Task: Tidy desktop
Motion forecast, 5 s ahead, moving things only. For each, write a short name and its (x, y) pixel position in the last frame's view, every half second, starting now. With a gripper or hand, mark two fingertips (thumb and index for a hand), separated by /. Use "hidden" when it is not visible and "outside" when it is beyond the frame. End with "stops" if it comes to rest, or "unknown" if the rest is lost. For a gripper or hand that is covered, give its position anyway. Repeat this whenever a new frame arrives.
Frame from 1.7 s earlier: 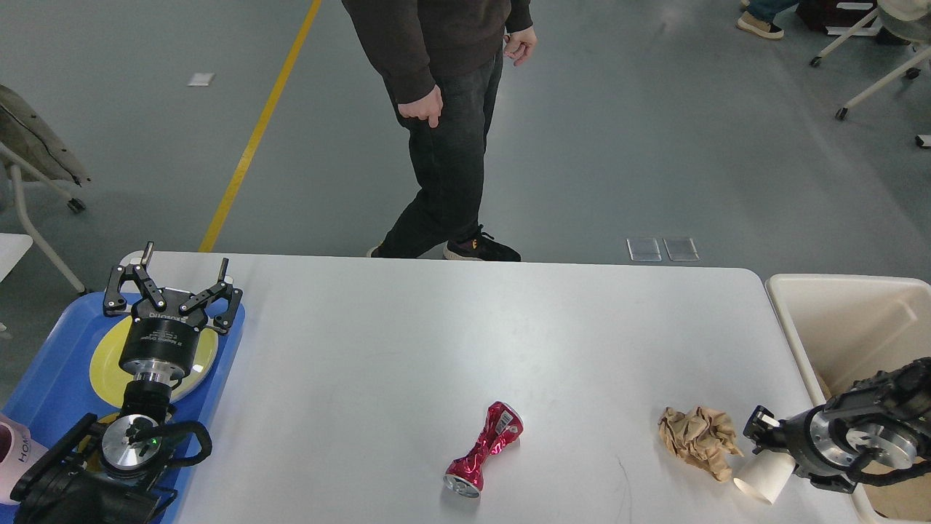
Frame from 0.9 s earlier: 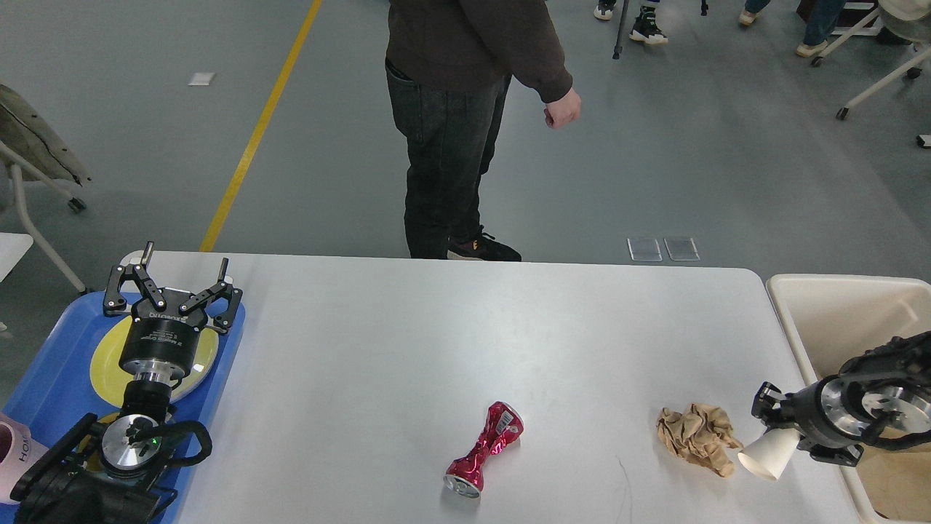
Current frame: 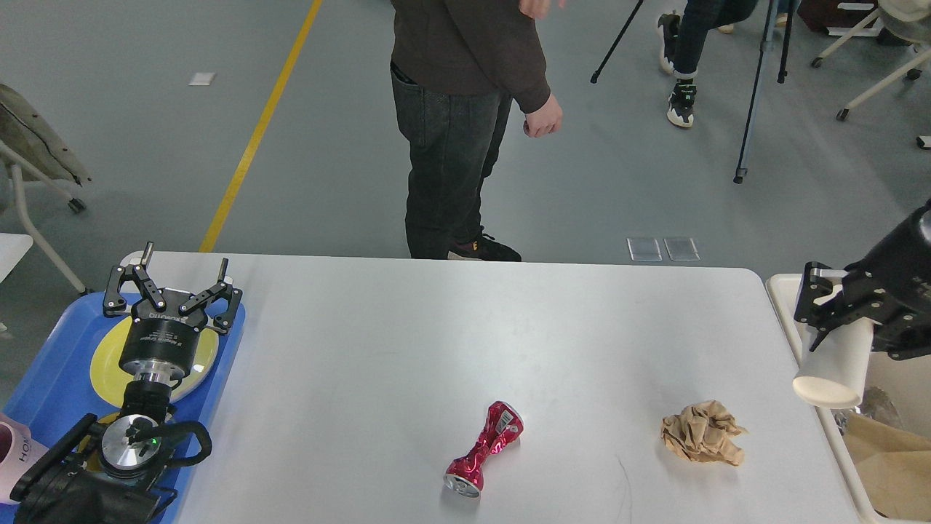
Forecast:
hand on the left: (560, 125)/(551, 132) (497, 125)/(489, 139) (442, 129)/(433, 146) (513, 168)/(505, 182) (557, 210)/(549, 224) (576, 191)/(566, 203) (593, 174)/(583, 186) (606, 168)/(596, 180) (601, 173)/(593, 185) stops
hand on the right: (535, 15)/(561, 7) (540, 37)/(552, 38) (549, 57)/(552, 67) (581, 74)/(587, 85) (628, 94)/(630, 103) (687, 109)/(684, 118) (724, 117)/(719, 126) (743, 121)/(737, 130) (724, 115)/(718, 124) (719, 115)/(713, 124) (716, 114)/(711, 123)
robot's right gripper: (812, 353)/(812, 353) (834, 340)/(834, 340) outside outside outside (884, 461)/outside (897, 432)/outside (904, 416)/outside (838, 368)/(909, 403) (739, 335)/(821, 345) (701, 334)/(792, 347)

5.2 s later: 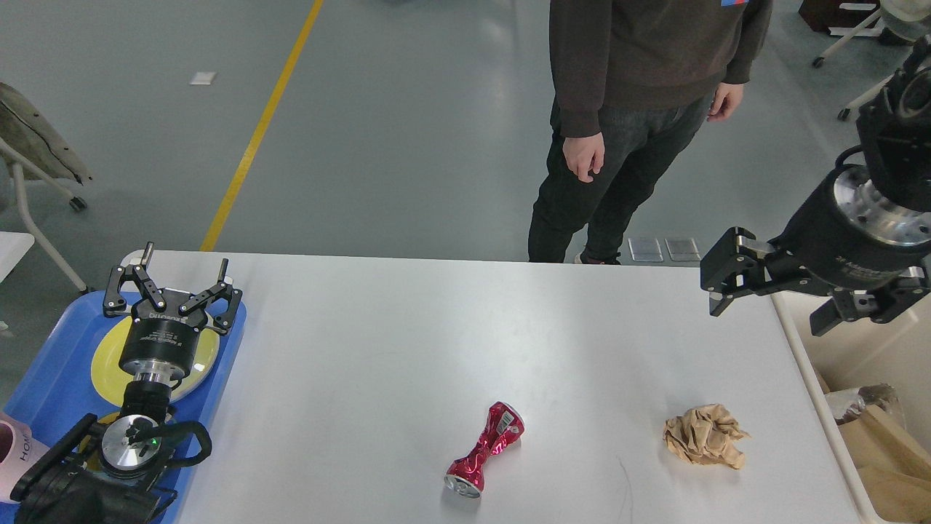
crumpled brown paper ball: (704, 435) (704, 435) (704, 435) (704, 436) (704, 440) (705, 439) (708, 413) (759, 346) (845, 341) hidden (905, 469)
hand on the left: (598, 170)/(589, 182) (589, 167)/(580, 179) (588, 167)/(579, 179) (589, 167)/(580, 179) (589, 167)/(580, 179) (588, 166)/(579, 177) (585, 166)/(576, 176) (565, 165)/(558, 177) (540, 168)/(534, 180) (535, 155)/(528, 167) (618, 106)/(612, 114)
hand on the right: (714, 112)/(710, 121) (706, 112)/(701, 121) (710, 116)/(706, 125) (711, 116)/(707, 125) (710, 116)/(705, 125) (708, 116)/(702, 125) (707, 117)/(701, 126) (706, 125)/(703, 134) (708, 147)/(704, 156) (736, 174)/(733, 184) (772, 205)/(770, 215)
robot's right gripper: (709, 314)/(804, 330) (743, 336)/(826, 364) (694, 404)/(758, 435) (677, 424)/(734, 455) (703, 449)/(703, 449) (703, 452)/(703, 452) (713, 416)/(713, 416) (748, 362)/(748, 362) (909, 373)/(909, 373) outside (915, 481)/(915, 481)

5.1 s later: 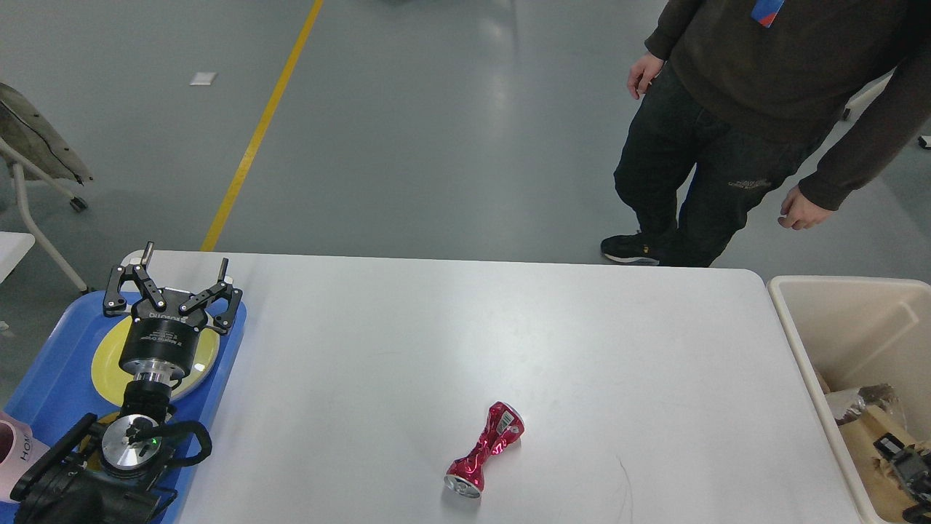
crumpled brown paper ball: (905, 469) (903, 466) (894, 497) (892, 502) (892, 502) (892, 502) (892, 502) (892, 502) hidden hidden hidden
hand on the left: (642, 92)/(636, 99) (677, 67)/(669, 76) (743, 53)/(735, 62) (759, 65)/(750, 75) (782, 121)/(770, 128) (728, 137)/(718, 144) (671, 146)/(659, 156) (694, 157)/(685, 166) (586, 71)/(577, 80) (649, 123)/(644, 131) (642, 96)/(632, 104)
hand on the right: (783, 214)/(781, 224) (740, 175)/(737, 185) (774, 132)/(772, 140) (803, 127)/(807, 135) outside (919, 211)/(925, 223) outside outside outside outside outside
robot's right gripper: (908, 474)/(923, 487) (886, 443)/outside (883, 438)/outside (823, 368)/(896, 397) (715, 326)/(799, 337) (694, 308)/(789, 321) (667, 320)/(755, 337) (504, 415)/(566, 446) (451, 426)/(502, 460) (474, 436)/(496, 452) (492, 457)/(492, 457)

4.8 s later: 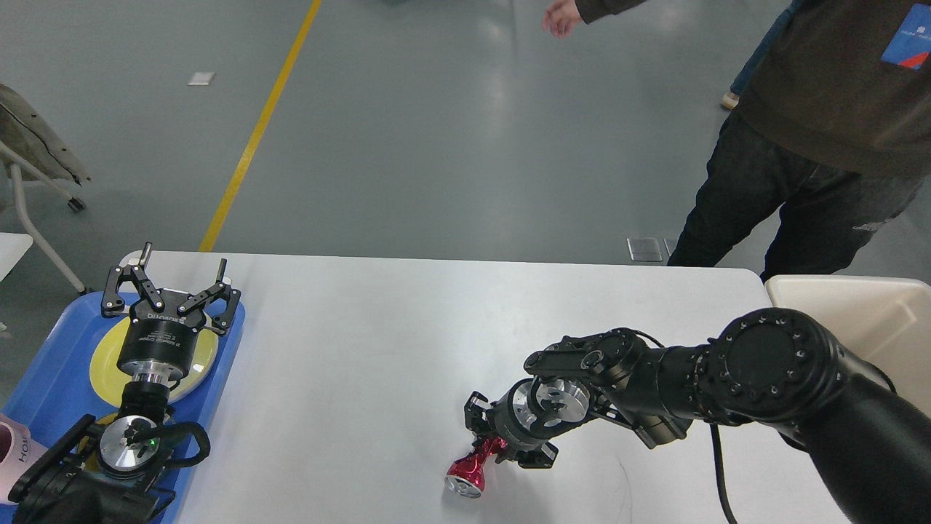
crushed red can: (484, 450) (506, 446) (607, 395) (708, 344) (803, 340) (899, 367) (914, 440) (901, 458) (874, 460) (864, 459) (864, 458)
hand on the left: (553, 23)/(544, 29) (730, 170)/(720, 180) (711, 164)/(701, 175) (692, 158)/(682, 169) (713, 180)/(702, 190) (732, 201)/(722, 210) (729, 192)/(720, 201) (703, 150)/(695, 159) (699, 125)/(691, 135) (747, 138)/(739, 146) (775, 148)/(768, 159)
hand on the right: outside (884, 223)/(880, 239) outside outside outside outside (916, 211)/(921, 217) (879, 225)/(887, 235) (853, 243)/(862, 254) (880, 322)/(890, 334) outside
robot's right gripper: (485, 452)/(485, 452) (497, 448)/(497, 448) (596, 399)/(596, 399) (705, 337)/(705, 337) (745, 323)/(745, 323) (917, 348)/(917, 348) outside (913, 452)/(913, 452) (892, 430)/outside (907, 367)/(930, 426) (883, 246)/(847, 297)

